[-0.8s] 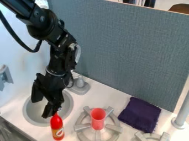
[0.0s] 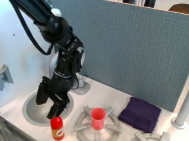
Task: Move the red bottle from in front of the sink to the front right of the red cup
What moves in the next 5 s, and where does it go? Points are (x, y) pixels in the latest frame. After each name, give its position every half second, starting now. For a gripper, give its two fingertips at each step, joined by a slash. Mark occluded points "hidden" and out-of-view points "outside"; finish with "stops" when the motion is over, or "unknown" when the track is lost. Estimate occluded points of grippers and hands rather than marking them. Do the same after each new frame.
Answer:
red bottle: (57, 126) (57, 126) (57, 126) (61, 123) (76, 121) (100, 129) (107, 137) (112, 140) (115, 140) (116, 140) (117, 140)
black robot gripper: (40, 103)/(50, 117) (41, 106)/(52, 119) (44, 110)/(52, 120) (48, 110)/(53, 116) (63, 106)/(67, 114) (86, 113)/(89, 121) (95, 121)/(98, 129) (101, 126)/(104, 135) (107, 127)/(109, 135) (107, 130)/(110, 140) (98, 114)/(106, 131)

